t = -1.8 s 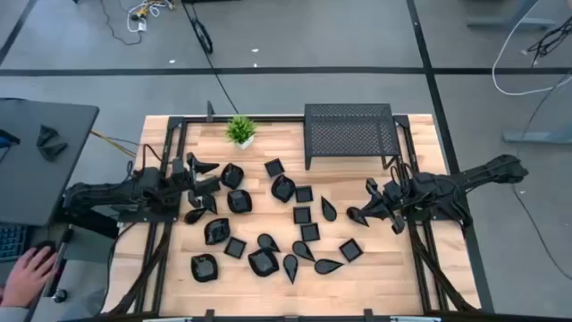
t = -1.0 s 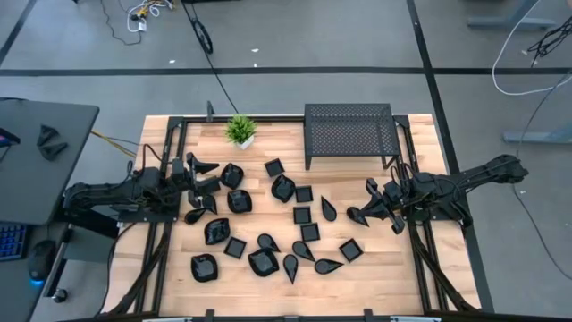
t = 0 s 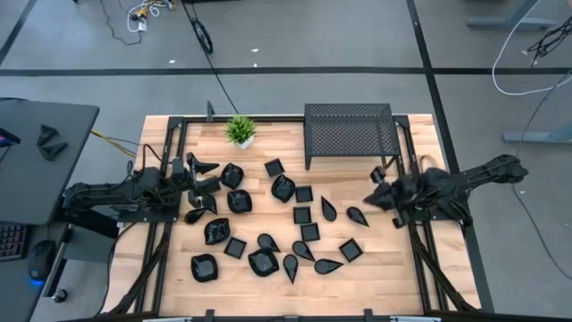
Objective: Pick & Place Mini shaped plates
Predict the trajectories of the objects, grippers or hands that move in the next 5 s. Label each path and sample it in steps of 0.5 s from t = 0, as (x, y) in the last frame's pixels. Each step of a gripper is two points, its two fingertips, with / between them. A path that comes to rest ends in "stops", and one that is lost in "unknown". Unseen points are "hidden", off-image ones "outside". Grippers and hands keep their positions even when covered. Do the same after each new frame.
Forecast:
robot's right gripper: (366, 197)/(366, 197) (364, 158)/(364, 157) (323, 177)/(328, 167) (311, 210)/(319, 189) (306, 208)/(313, 188) (329, 220)/(336, 201) (326, 215)/(336, 198) (324, 220)/(334, 203) stops

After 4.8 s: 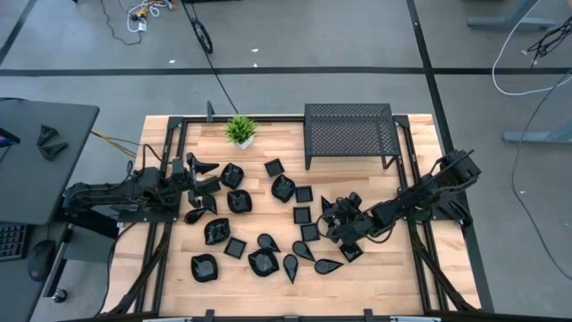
black teardrop mini plate: (328, 209) (323, 209) (320, 190) (320, 144) (321, 123) (322, 117) stops
robot's right gripper: (323, 217)/(331, 205) (319, 219)/(326, 207) (310, 207)/(317, 192) (310, 140)/(322, 130) (311, 128)/(322, 120) (314, 123)/(325, 116) (314, 123)/(325, 116) (313, 122)/(326, 113) (303, 143)/(312, 127) (314, 233)/(312, 213) (308, 210)/(308, 200)

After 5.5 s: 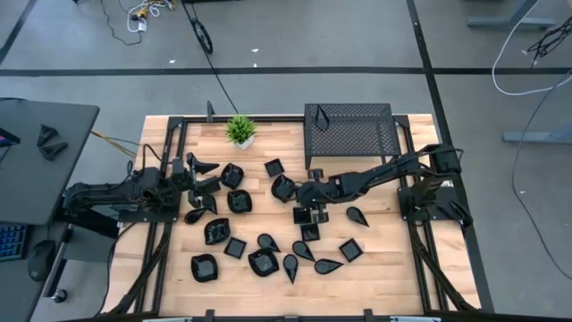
black square mini plate: (304, 194) (304, 194) (304, 194) (304, 194) (304, 195) (310, 190) (338, 140) (344, 127) (345, 123) (347, 118) (347, 118)
robot's right gripper: (306, 200)/(305, 193) (306, 202)/(305, 196) (306, 202)/(305, 196) (304, 203)/(303, 198) (304, 199)/(304, 199) (311, 199)/(311, 198) (341, 145)/(341, 145) (342, 127)/(342, 126) (346, 122)/(347, 119) (348, 129)/(349, 120) (338, 152)/(341, 144)

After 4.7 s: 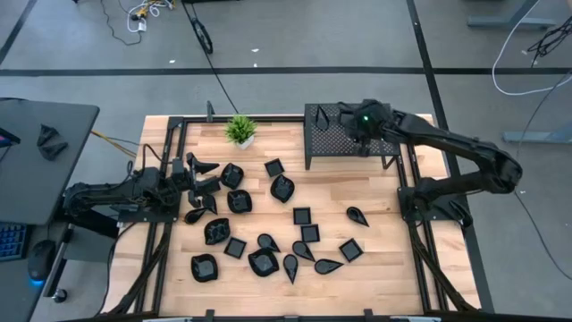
black square mini plate: (351, 250) (351, 250) (351, 250) (351, 250) (351, 250) (351, 250) (351, 250) (351, 250) (346, 247) (335, 238) (319, 191)
robot's right gripper: (350, 131)/(352, 122) (325, 178)/(327, 169) (324, 230)/(325, 216) (356, 245)/(361, 227) (350, 265)/(351, 246) (350, 269)/(351, 249) (353, 274)/(351, 254) (356, 262)/(353, 252) (350, 252)/(350, 251) (337, 253)/(337, 252) (321, 194)/(321, 194)

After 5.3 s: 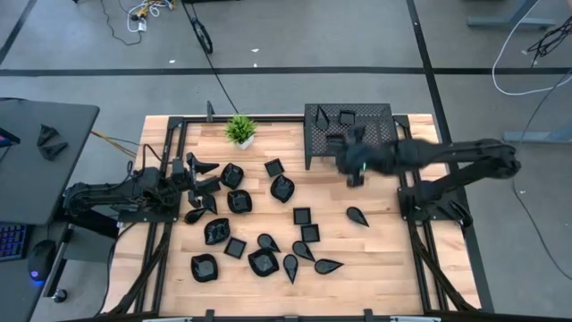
black square mini plate: (335, 142) (346, 116) stops
robot's left gripper: (220, 166)/(222, 179) (220, 166)/(222, 179) (220, 166)/(222, 179) (220, 166)/(222, 179) (220, 166)/(222, 179) (220, 166)/(222, 179) (220, 166)/(222, 179) (220, 166)/(222, 179) (220, 166)/(222, 178) (216, 179)/(212, 195) (232, 197)/(231, 211)
robot's right gripper: (337, 148)/(337, 147) (345, 122)/(345, 121) (345, 121)/(346, 120) (349, 121)/(349, 120) (348, 121)/(349, 120) (348, 122)/(348, 120) (347, 123)/(348, 117) (310, 166)/(311, 160) (299, 212)/(299, 210) (294, 217)/(294, 215) (294, 217)/(294, 215)

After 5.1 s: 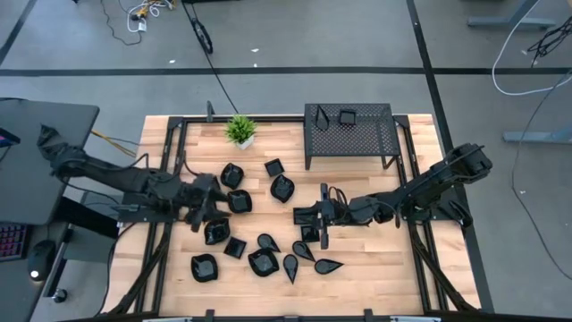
black leaf-shaped mini plate: (204, 267) (204, 267) (204, 267) (204, 267) (204, 267) (204, 267) (204, 267) (204, 266) (221, 251) (242, 233) (263, 215)
robot's left gripper: (235, 204)/(233, 218) (240, 214)/(236, 230) (213, 252)/(207, 269) (198, 275)/(194, 292) (200, 273)/(197, 283) (199, 278)/(198, 283) (200, 277)/(199, 281) (200, 278)/(200, 279) (200, 265)/(200, 266) (216, 220)/(216, 220) (257, 228)/(257, 228)
robot's right gripper: (294, 216)/(294, 214) (293, 213)/(293, 211) (293, 211)/(293, 209) (292, 209)/(292, 207) (292, 206)/(292, 204) (292, 206)/(292, 204) (292, 206)/(292, 204) (292, 206)/(292, 204) (292, 206)/(292, 204) (292, 207)/(292, 205) (289, 229)/(287, 225)

